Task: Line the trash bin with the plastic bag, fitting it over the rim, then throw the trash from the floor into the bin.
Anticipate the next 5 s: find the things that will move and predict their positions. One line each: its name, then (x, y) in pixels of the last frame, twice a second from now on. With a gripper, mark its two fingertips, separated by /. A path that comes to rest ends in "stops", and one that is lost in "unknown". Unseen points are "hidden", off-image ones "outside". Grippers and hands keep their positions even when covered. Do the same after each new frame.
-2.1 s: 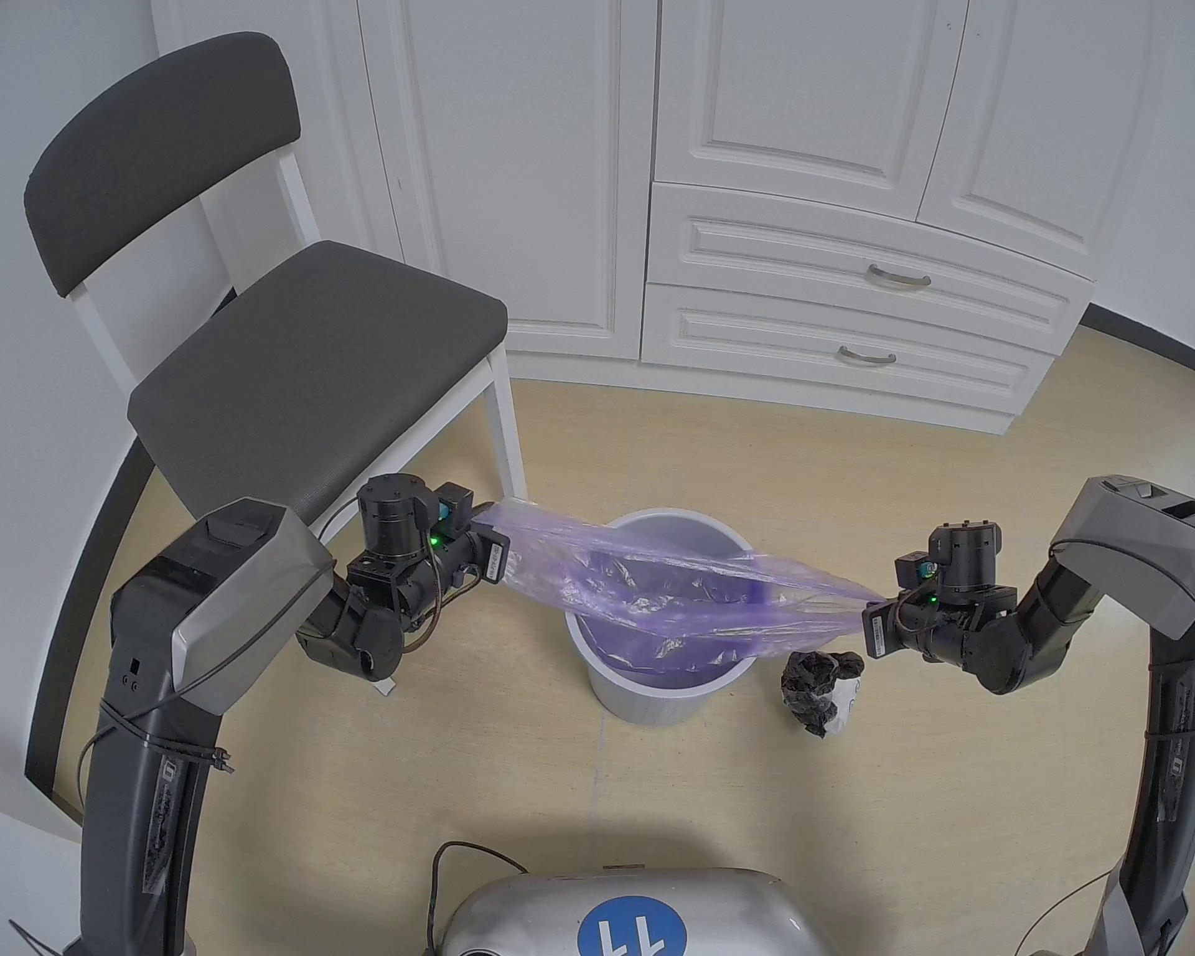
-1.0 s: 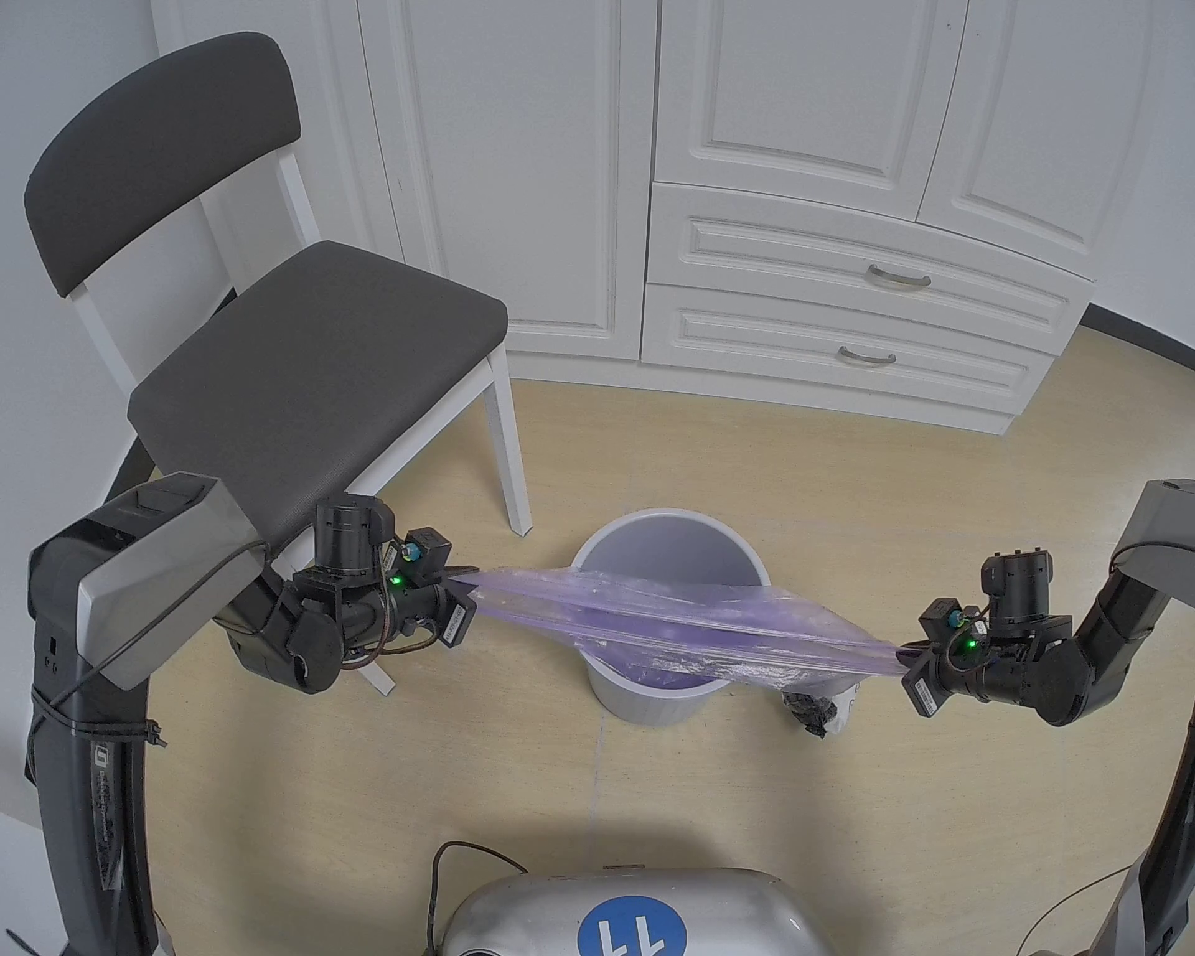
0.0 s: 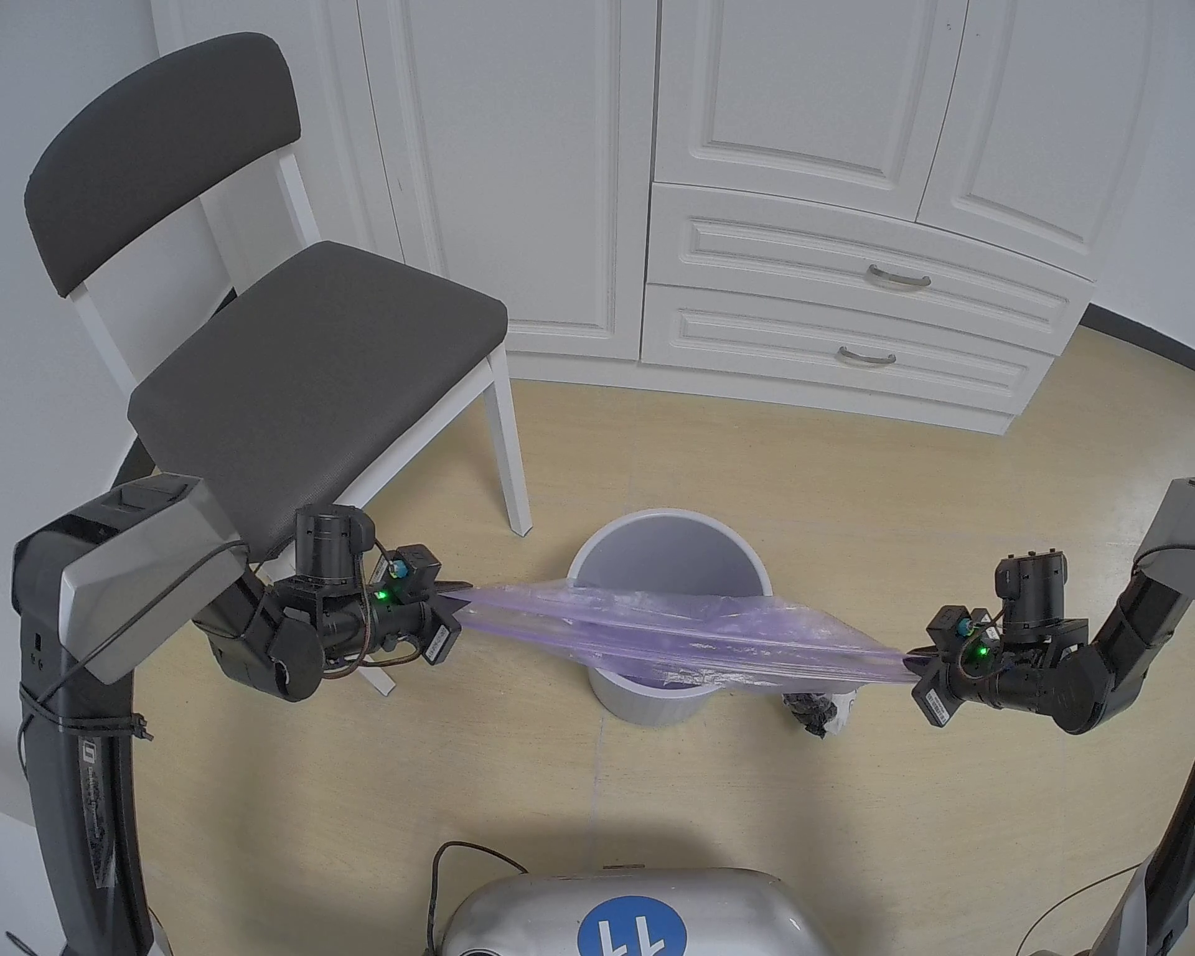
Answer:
purple plastic bag: (689, 635) (708, 627) (700, 620) (666, 620) (665, 631) (672, 647) (676, 657) (680, 653) (680, 647) (681, 642) (683, 637)
robot's left gripper: (454, 584)/(457, 587) (521, 542)/(525, 544) (505, 562)/(509, 563) (481, 559)/(485, 561) (489, 599)/(492, 601) (474, 648)/(477, 651) (463, 655)/(466, 658) (457, 651)/(460, 654) (477, 627)/(480, 630) (522, 593)/(526, 595) (516, 602)/(520, 604)
robot's right gripper: (922, 665)/(925, 662) (940, 648)/(943, 645) (919, 654)/(922, 652) (830, 597)/(833, 596) (839, 641)/(842, 639) (884, 683)/(887, 680) (902, 691)/(904, 688) (921, 682)/(924, 679) (900, 678)/(903, 675) (870, 614)/(874, 612) (878, 618)/(881, 616)

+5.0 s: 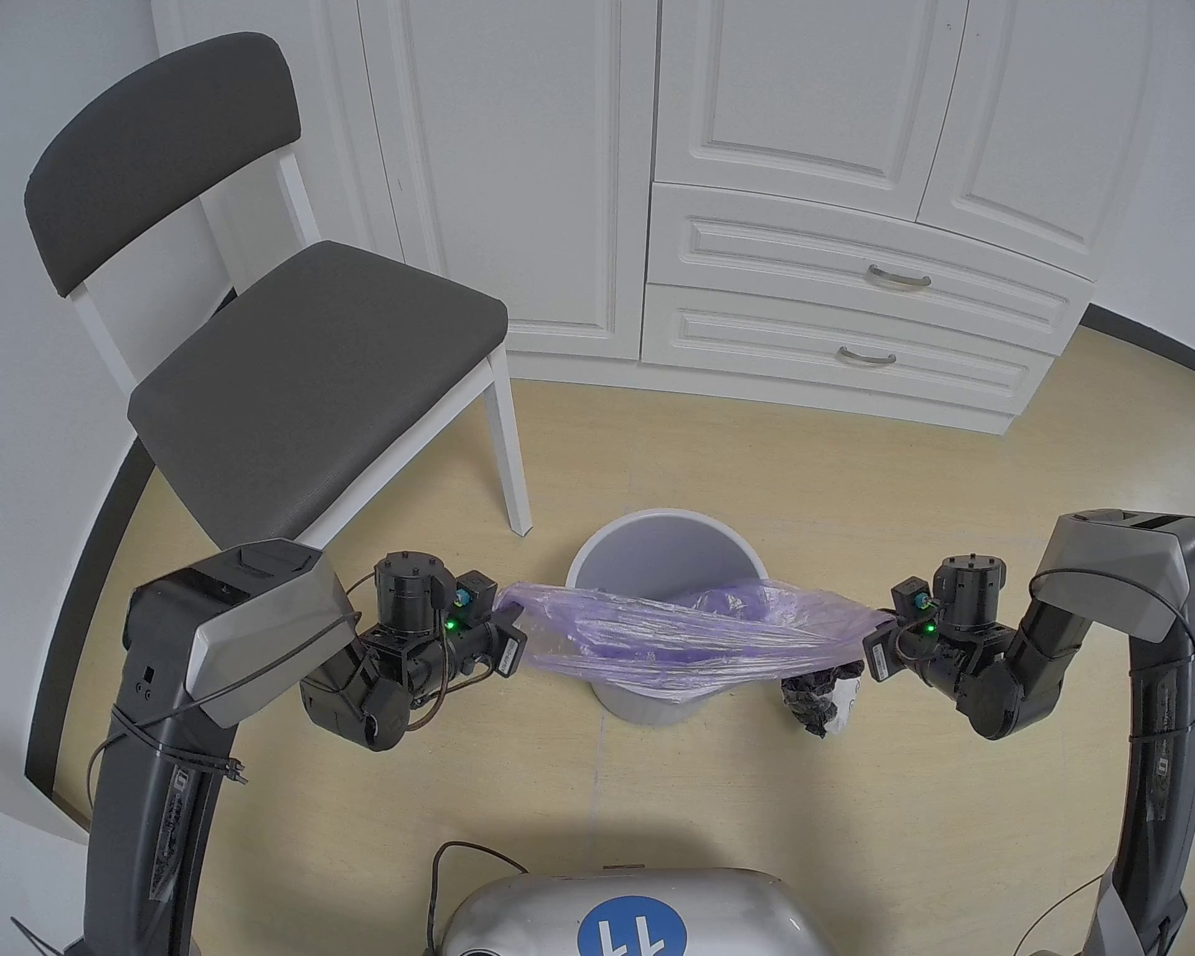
purple plastic bag: (683, 637) (683, 637) (683, 642) (679, 648) (680, 650) (687, 646) (692, 651) (689, 655) (681, 658) (672, 661) (670, 661)
robot's left gripper: (516, 602)/(520, 604) (495, 598)/(499, 600) (515, 615)/(519, 617) (513, 612)/(517, 615) (511, 609)/(515, 612) (511, 613)/(514, 616) (504, 615)/(507, 617) (497, 611)/(501, 613) (501, 603)/(505, 606) (482, 601)/(546, 655) (471, 613)/(537, 669)
robot's right gripper: (878, 618)/(881, 616) (894, 635)/(897, 633) (874, 649)/(878, 646) (850, 663)/(897, 627) (853, 663)/(897, 620) (880, 647)/(911, 611) (902, 642)/(927, 609) (914, 632)/(939, 601) (862, 604)/(915, 575) (766, 640)/(841, 585) (742, 680)/(815, 617)

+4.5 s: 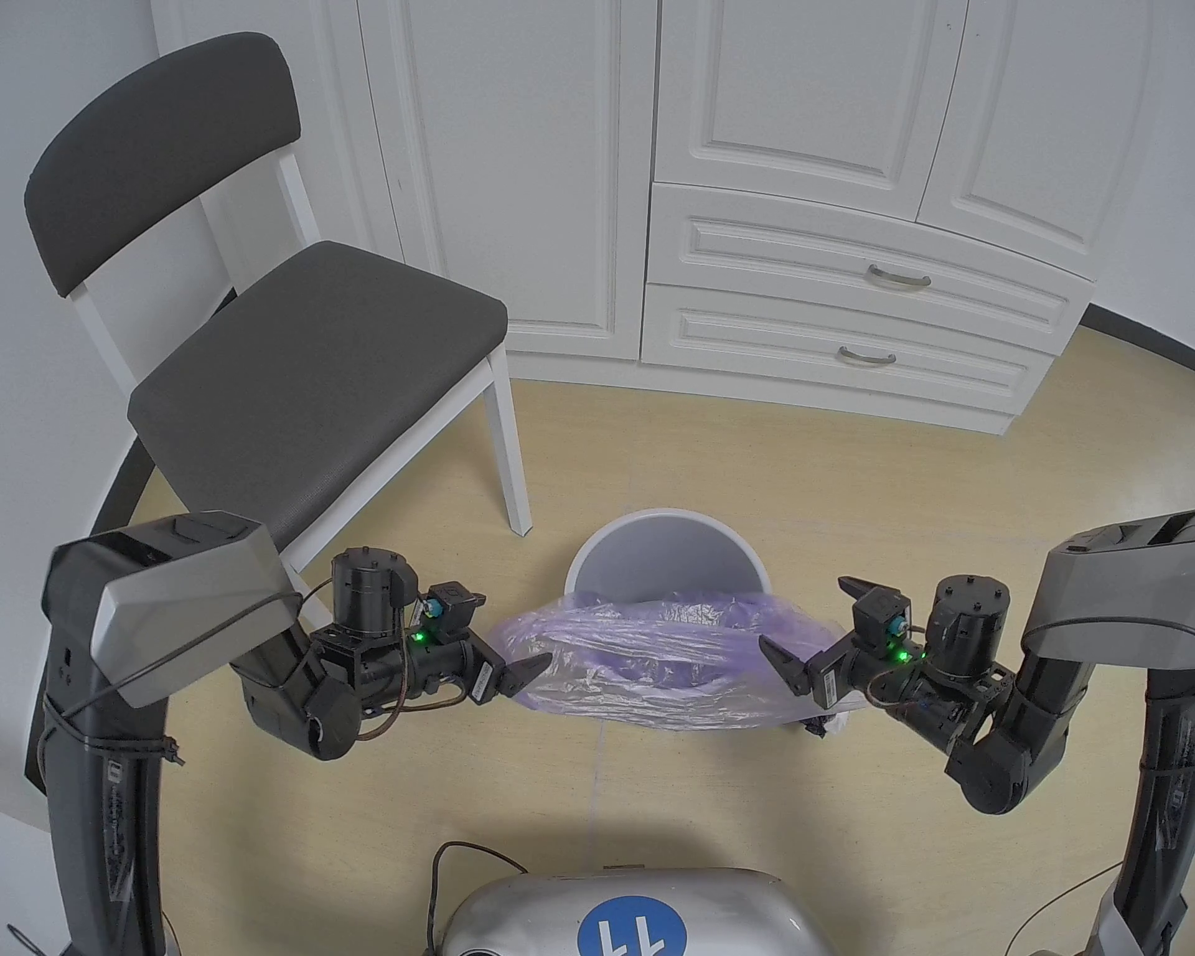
purple plastic bag: (672, 661) (670, 661) (668, 661) (666, 660) (662, 653) (665, 627) (676, 599) (683, 590) (674, 581) stops
robot's left gripper: (482, 601)/(546, 655) (471, 613)/(537, 669) (466, 578)/(540, 617) (451, 569)/(526, 607) (437, 560)/(513, 600) (468, 601)/(528, 663) (440, 578)/(492, 653) (430, 535)/(502, 586) (454, 526)/(534, 573) (456, 532)/(539, 577) (474, 553)/(563, 586)
robot's right gripper: (766, 640)/(841, 585) (742, 680)/(815, 617) (687, 656)/(757, 587) (648, 671)/(709, 599) (669, 615)/(672, 611) (678, 530)/(681, 528) (704, 489)/(708, 488) (717, 468)/(721, 467) (676, 449)/(734, 434) (668, 528)/(747, 492) (749, 577)/(835, 557)

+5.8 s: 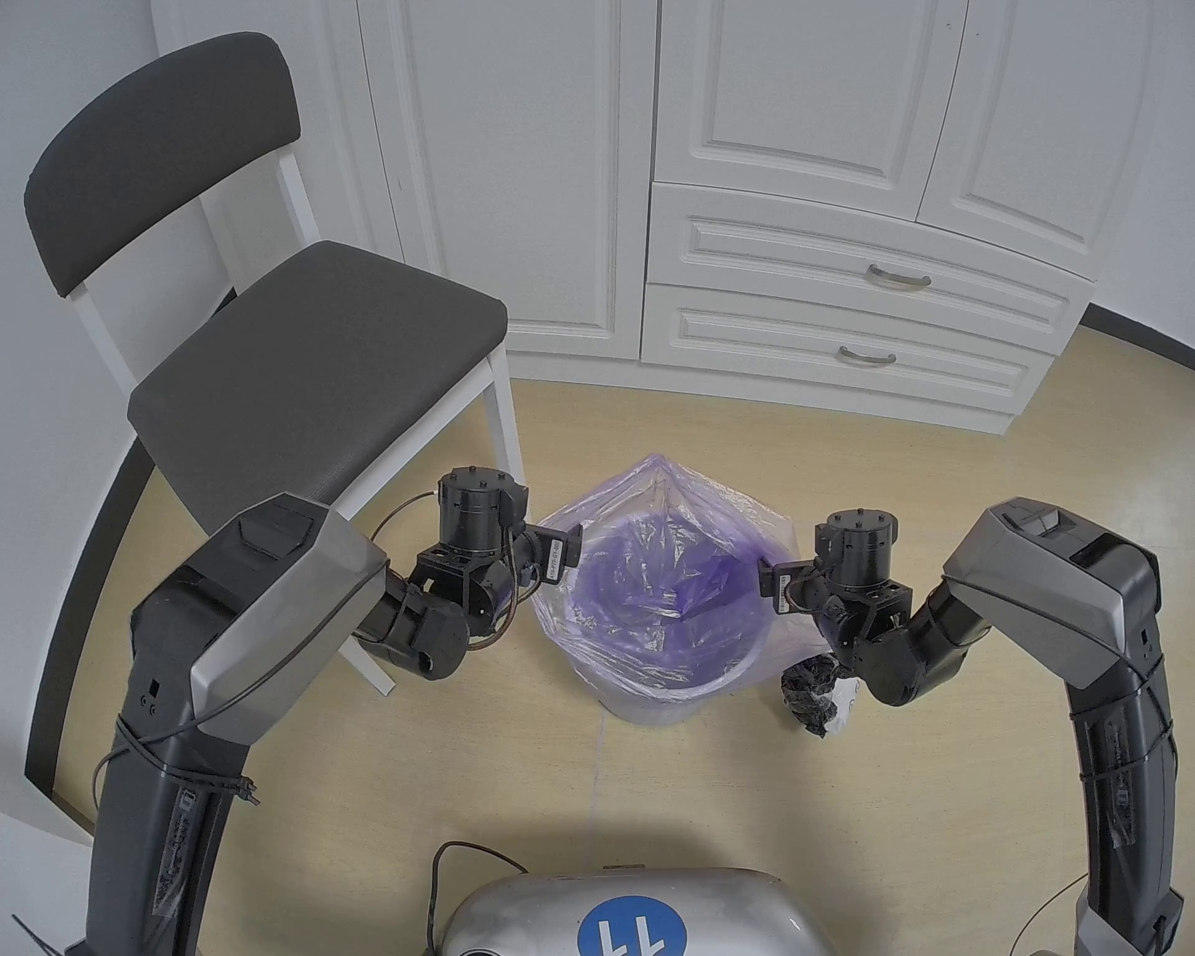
purple plastic bag: (674, 584) (675, 578) (674, 579) (672, 586) (670, 595) (669, 603) (667, 611) (665, 619) (662, 625) stops
robot's left gripper: (491, 509)/(573, 526) (485, 481)/(566, 485) (470, 488)/(547, 489) (463, 515)/(538, 517) (458, 521)/(533, 524) (463, 556)/(541, 567) (461, 597)/(538, 610) (467, 646)/(542, 661) (456, 626)/(529, 638) (447, 603)/(518, 613) (450, 610)/(519, 619)
robot's right gripper: (766, 560)/(843, 551) (776, 490)/(849, 502) (777, 464)/(843, 490) (766, 493)/(828, 519) (771, 485)/(832, 514) (769, 531)/(834, 554) (781, 588)/(851, 603) (770, 651)/(841, 655) (777, 637)/(848, 642) (789, 626)/(857, 632) (770, 610)/(835, 623)

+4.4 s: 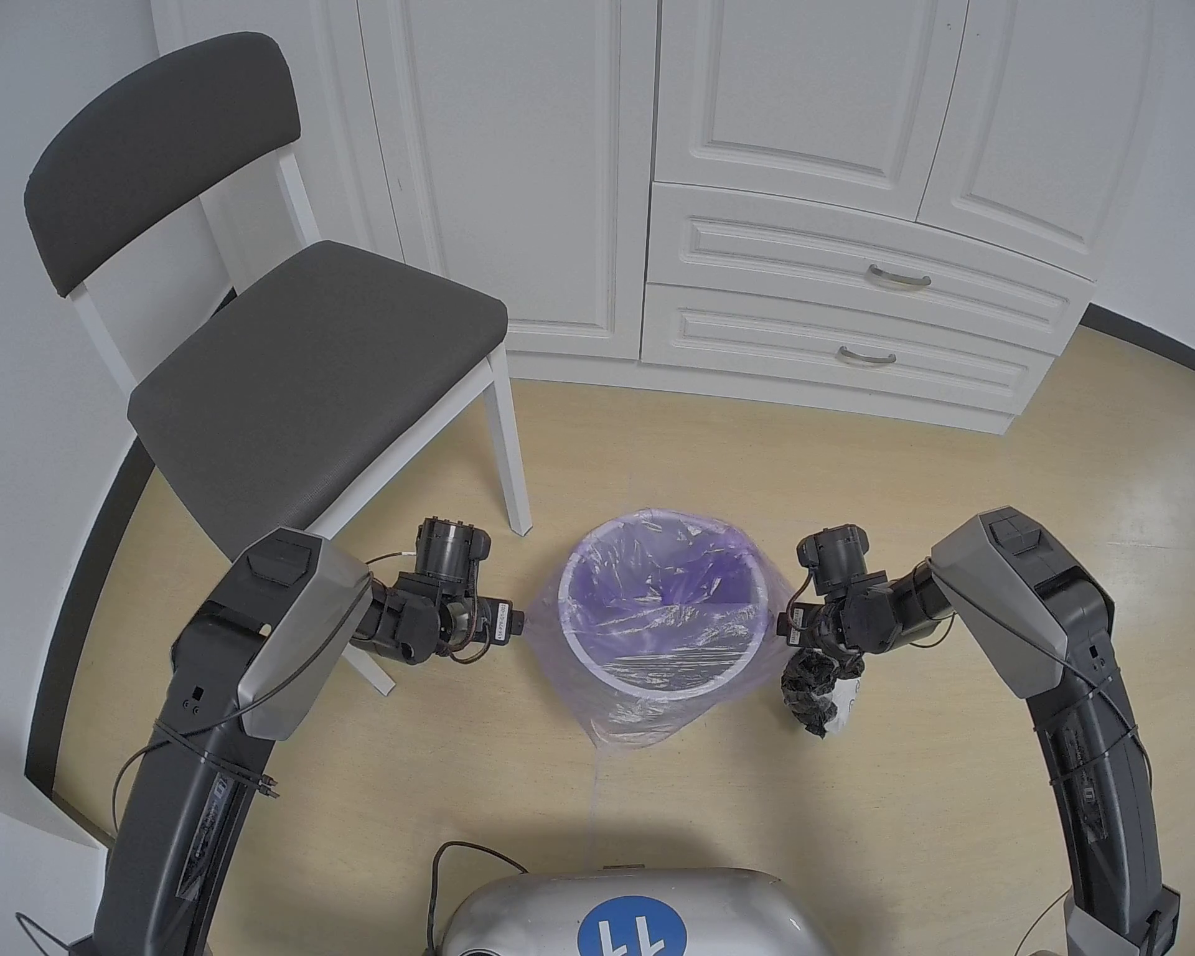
robot's left gripper: (446, 606)/(517, 616) (450, 606)/(519, 615) (454, 599)/(525, 599) (430, 625)/(507, 624) (358, 588)/(437, 601) (346, 589)/(420, 622) (350, 595)/(424, 632) (350, 593)/(425, 630) (353, 597)/(427, 634) (355, 600)/(429, 638) (360, 604)/(434, 643)
robot's right gripper: (788, 626)/(857, 632) (774, 607)/(840, 621) (780, 596)/(847, 610) (803, 577)/(878, 582) (794, 557)/(862, 500) (714, 583)/(768, 503) (684, 633)/(729, 553) (663, 660)/(705, 590) (664, 652)/(707, 588) (672, 608)/(674, 605) (661, 668)/(663, 664)

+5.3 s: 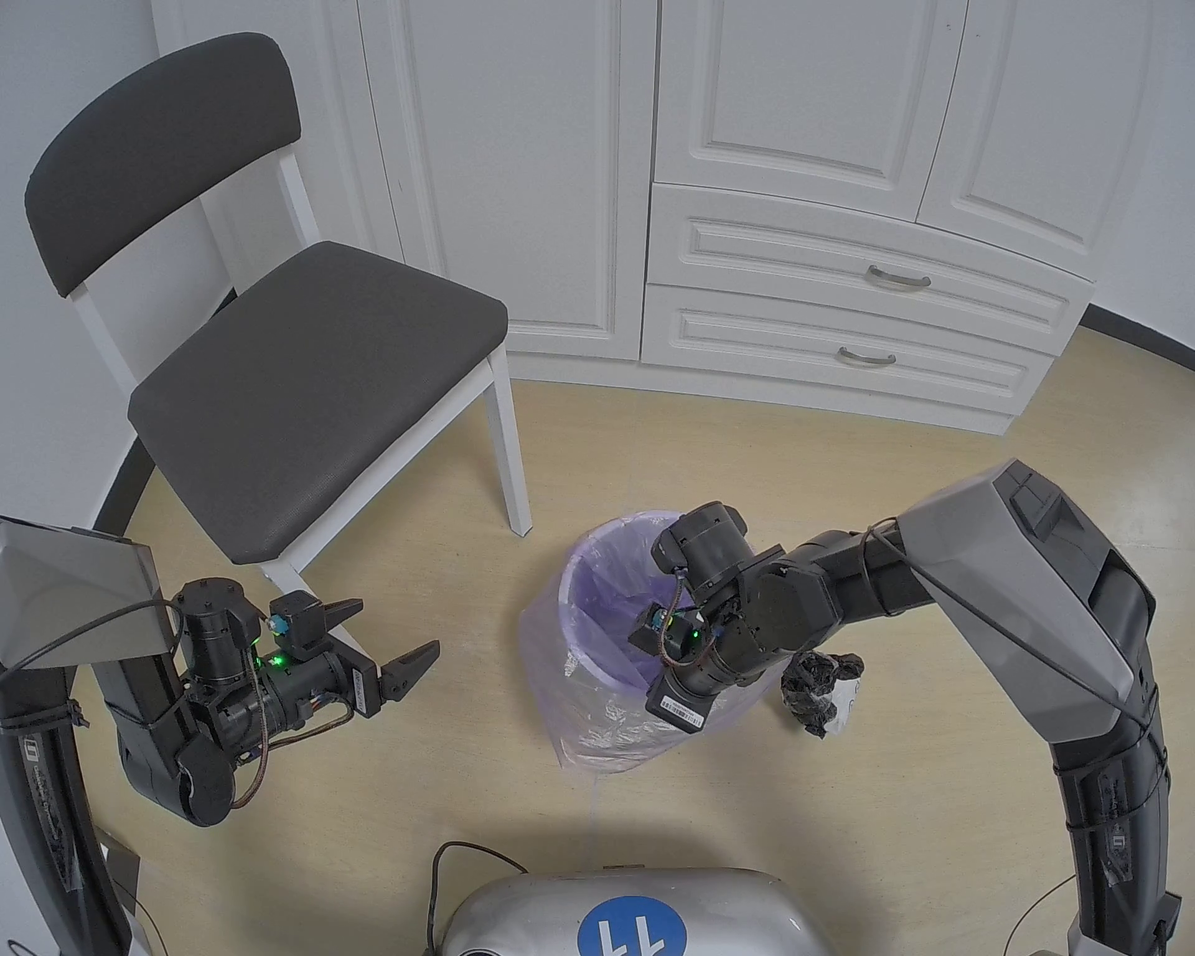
robot's left gripper: (360, 604)/(434, 644) (361, 605)/(435, 645) (361, 606)/(436, 646) (363, 607)/(437, 647) (366, 614)/(440, 654) (369, 618)/(443, 660) (371, 620)/(445, 661) (375, 623)/(449, 665) (380, 628)/(454, 671) stops
robot's right gripper: (654, 694)/(656, 690) (629, 735)/(630, 730) (627, 725)/(629, 721) (609, 687)/(611, 683) (586, 725)/(616, 661) (602, 766)/(644, 685) (631, 637)/(711, 571) (674, 616)/(745, 564) (708, 616)/(771, 557) (762, 649)/(821, 581) (775, 663)/(840, 600)

